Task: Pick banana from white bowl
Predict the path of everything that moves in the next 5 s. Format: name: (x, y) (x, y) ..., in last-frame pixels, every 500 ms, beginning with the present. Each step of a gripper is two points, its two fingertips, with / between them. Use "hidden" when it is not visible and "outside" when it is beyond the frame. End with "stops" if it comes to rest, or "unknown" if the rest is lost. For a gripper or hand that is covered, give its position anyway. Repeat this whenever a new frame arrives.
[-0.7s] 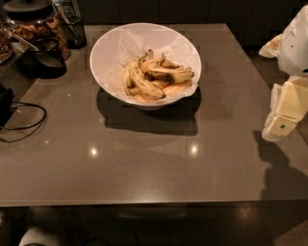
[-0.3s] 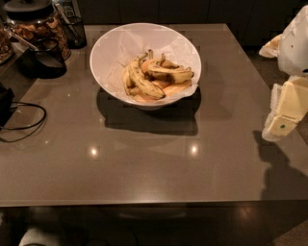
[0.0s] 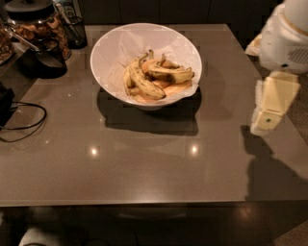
robot gripper: (257, 132)/(260, 102) (249, 126)/(249, 97) (239, 113)/(240, 85) (229, 97)/(232, 71) (217, 85)/(220, 60) (205, 78)/(208, 55) (194, 74)/(197, 52) (183, 71)/(185, 51) (172, 72)/(173, 52) (162, 75)/(164, 55) (159, 78)/(161, 59)

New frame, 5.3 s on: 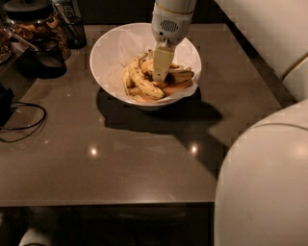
spotted yellow banana: (169, 73) (169, 73) (169, 74) (168, 72) (167, 71) (165, 68) (161, 63) (159, 54) (162, 54) (163, 61) (163, 63)
robot gripper: (158, 81)/(161, 61) (160, 82)/(162, 63) (162, 84)/(164, 65) (162, 82)/(164, 67) (162, 81)/(163, 68) (161, 79)/(163, 67) (160, 75)/(162, 63) (158, 66)/(160, 55) (161, 67)/(163, 54) (163, 76)/(165, 61) (162, 79)/(165, 64)

